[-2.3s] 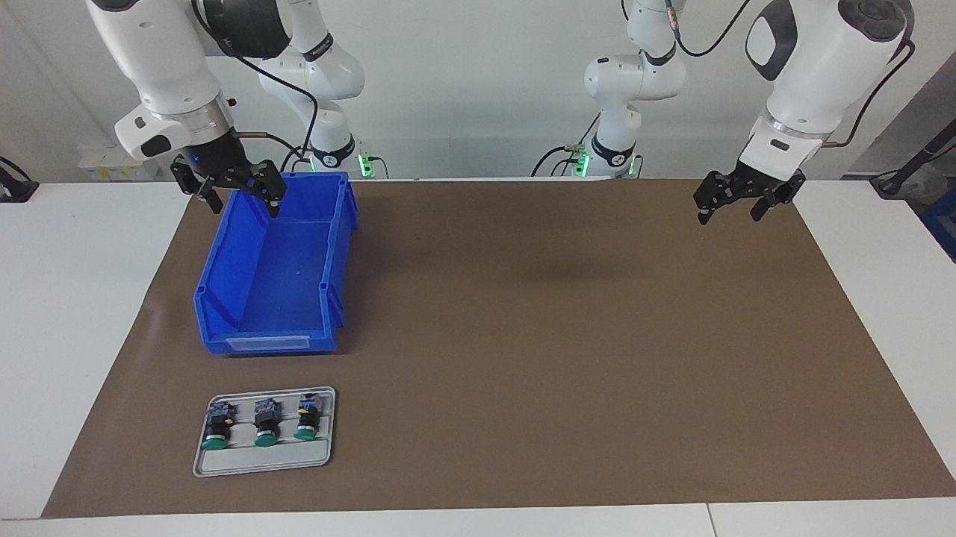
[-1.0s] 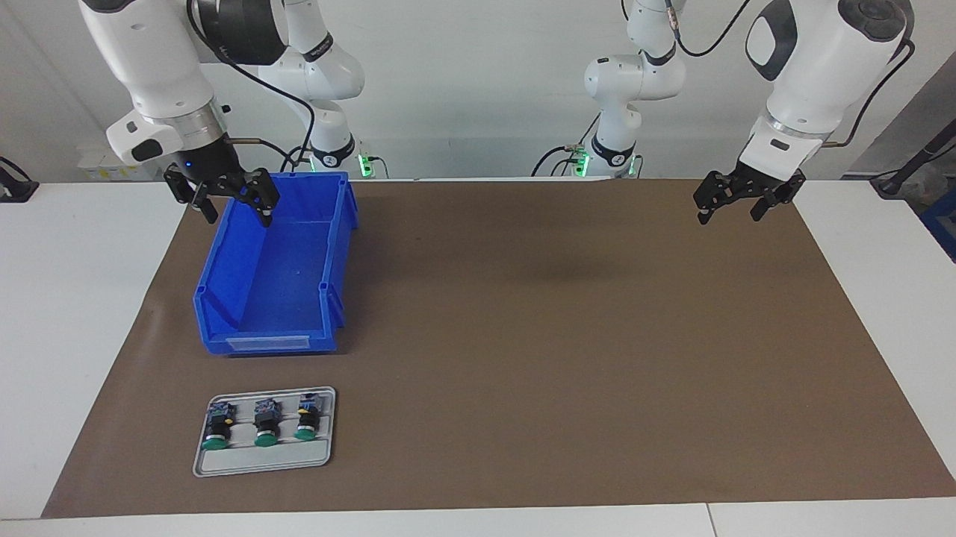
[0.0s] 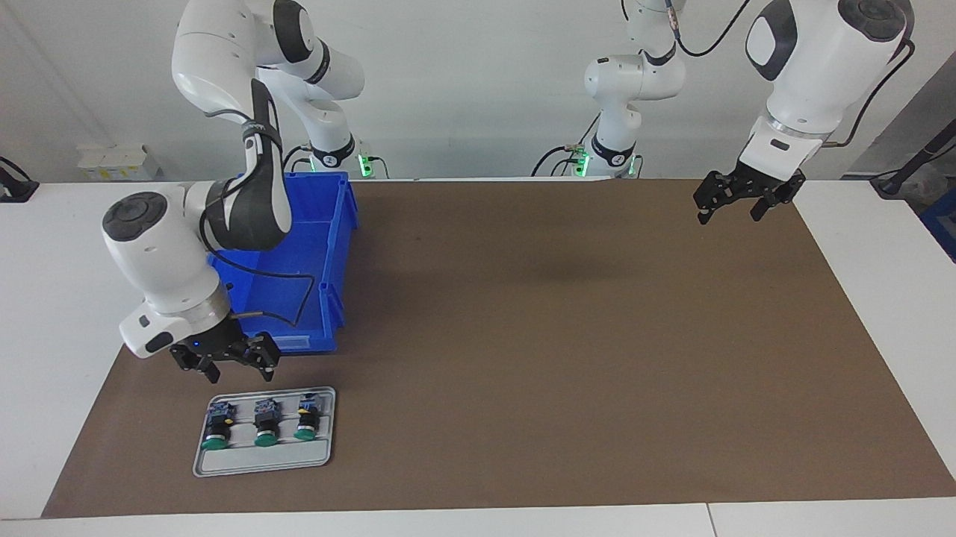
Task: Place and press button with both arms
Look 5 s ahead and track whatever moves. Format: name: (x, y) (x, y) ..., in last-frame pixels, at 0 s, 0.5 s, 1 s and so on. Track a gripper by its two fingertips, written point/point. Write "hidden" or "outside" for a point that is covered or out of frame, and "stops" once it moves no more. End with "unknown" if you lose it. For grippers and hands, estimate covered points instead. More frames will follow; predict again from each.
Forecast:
green-capped push button: (266, 422) (266, 422) (266, 422) (266, 422) (257, 419) (284, 402) (377, 367) (463, 331) (490, 316) (526, 306) (531, 306)
robot's right gripper: (217, 377)/(267, 376) (229, 409)/(275, 406) (235, 413)/(278, 409) (246, 413)/(285, 410) (251, 413)/(272, 412) (259, 387)/(281, 388) (372, 356)/(393, 358) (470, 313)/(487, 321) (519, 299)/(528, 312) (543, 299)/(544, 313) (543, 303)/(542, 317)

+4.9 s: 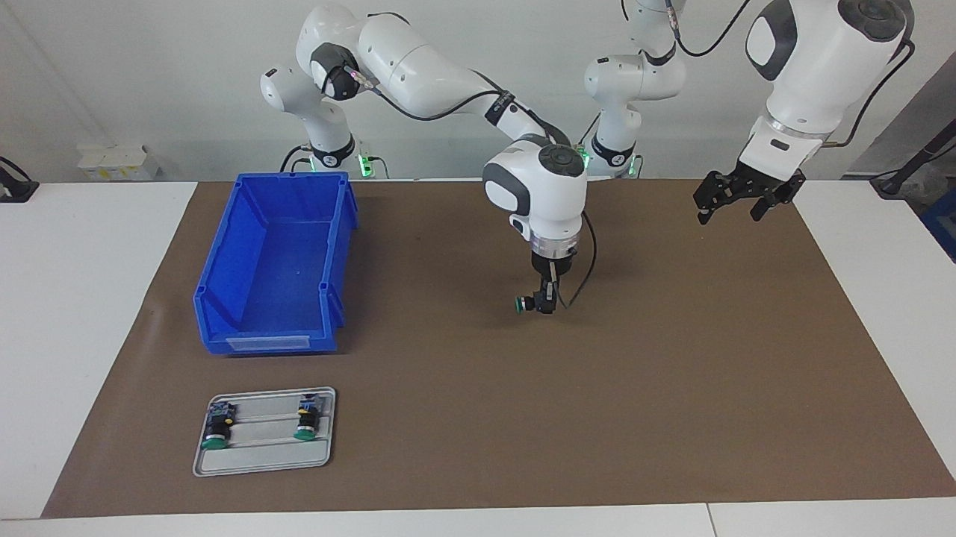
robot's left gripper: (706, 219)/(755, 215) (706, 219)/(755, 215) (706, 219)/(755, 215) (704, 219)/(754, 215) (697, 219)/(747, 217) (644, 227)/(691, 250) (557, 235)/(586, 268) (525, 257)/(546, 290) (507, 286)/(522, 318) (511, 296)/(526, 327) (509, 301)/(523, 332)
robot's right gripper: (544, 301)/(544, 316) (537, 307)/(535, 321) (531, 302)/(527, 333) (507, 298)/(503, 331) (443, 281)/(449, 314) (355, 258)/(374, 288) (269, 224)/(303, 246) (219, 212)/(270, 220) (204, 201)/(261, 204) stops

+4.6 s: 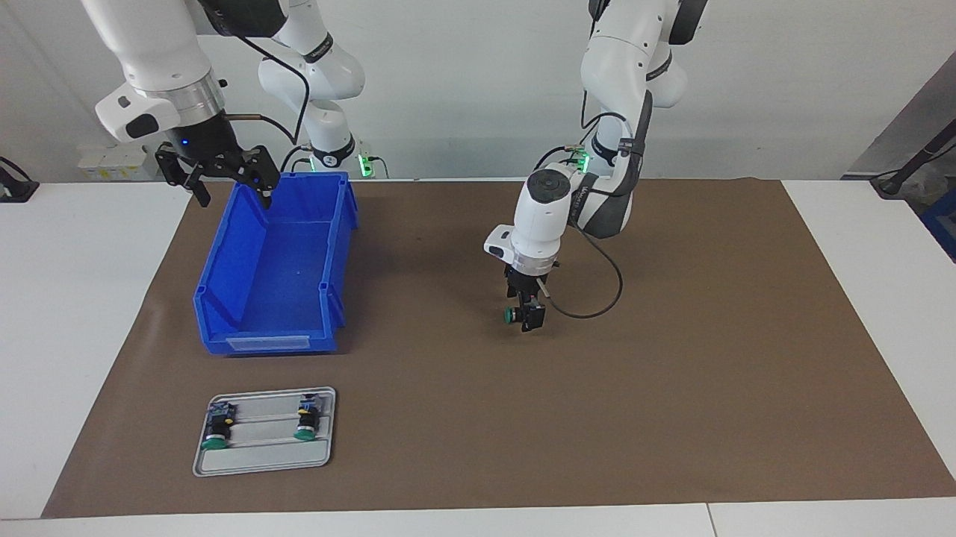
green-capped push button: (523, 313) (523, 313) (523, 313) (523, 315) (524, 320) (524, 326) (527, 328) (543, 329) (565, 324) (604, 300) (617, 289)
robot's left gripper: (510, 298)/(525, 329) (509, 301)/(523, 332) (510, 308)/(520, 331) (513, 316)/(520, 331) (516, 327)/(522, 338) (516, 329)/(523, 339) (508, 334)/(518, 344) (529, 338)/(541, 349) (562, 315)/(574, 327) (603, 292)/(614, 305) (610, 285)/(619, 298)
robot's right gripper: (208, 202)/(265, 205) (199, 199)/(256, 202) (197, 187)/(253, 191) (202, 189)/(258, 193) (207, 192)/(262, 196) stops

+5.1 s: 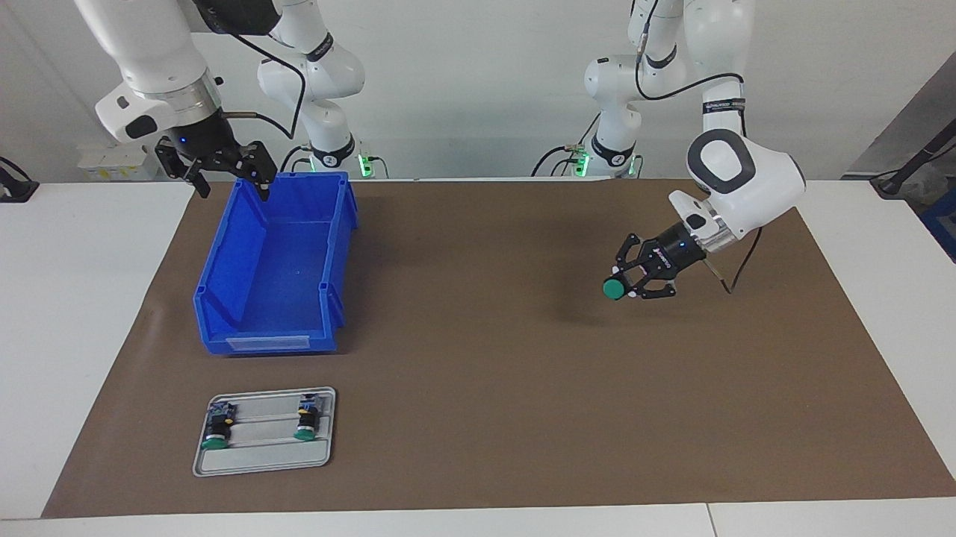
green-capped push button: (618, 286) (610, 296) (602, 306) (589, 310) (564, 293) (549, 271) (541, 260) stops
robot's left gripper: (607, 284)/(617, 297) (596, 280)/(607, 292) (590, 310)/(601, 321) (580, 312)/(592, 324) (551, 290)/(560, 301) (540, 265)/(548, 276) (533, 253)/(540, 264) (537, 258)/(544, 270) stops

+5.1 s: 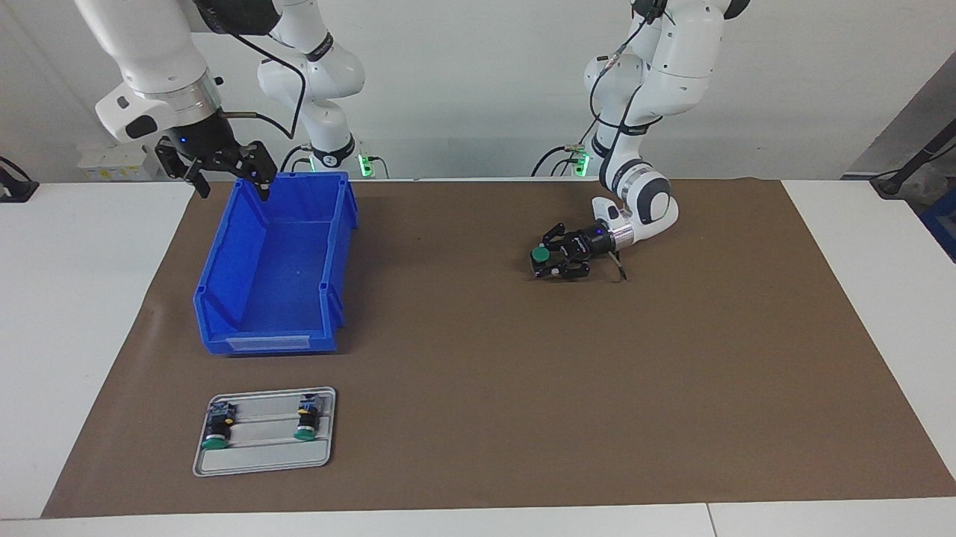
robot's left gripper: (532, 258)/(541, 274) (532, 256)/(545, 278) (530, 255)/(545, 282) (530, 255)/(546, 282) (529, 254)/(546, 282) (531, 256)/(548, 283) (544, 267)/(564, 293) (571, 283)/(597, 306) (586, 292)/(615, 313) (589, 304)/(623, 326) (592, 312)/(626, 334)

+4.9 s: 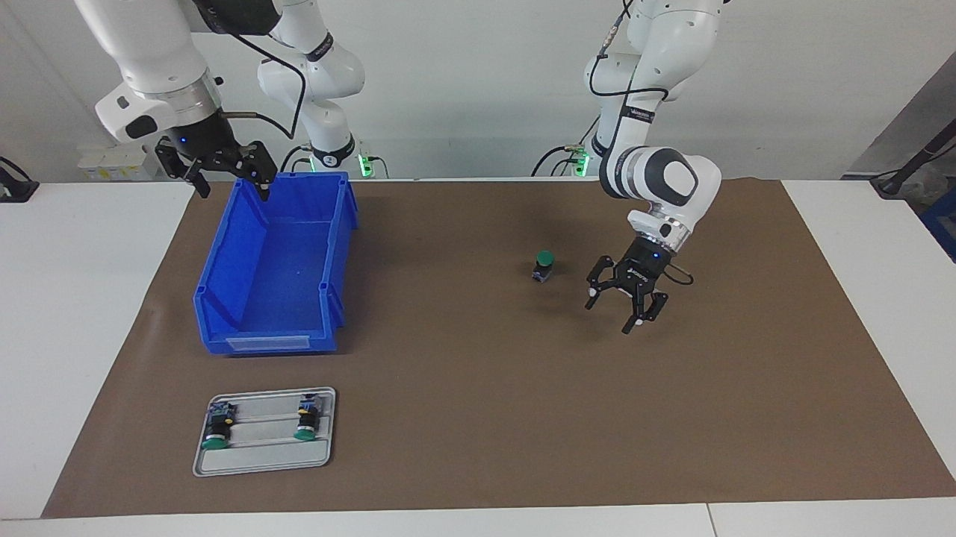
robot's left gripper: (591, 311)/(626, 333) (610, 318)/(638, 340) (660, 323)/(671, 342) (718, 323)/(711, 339) (769, 320)/(745, 334) (802, 301)/(766, 317) (729, 270)/(730, 286) (666, 265)/(708, 271) (618, 239)/(663, 247) (579, 220)/(605, 225) (569, 244)/(569, 244)

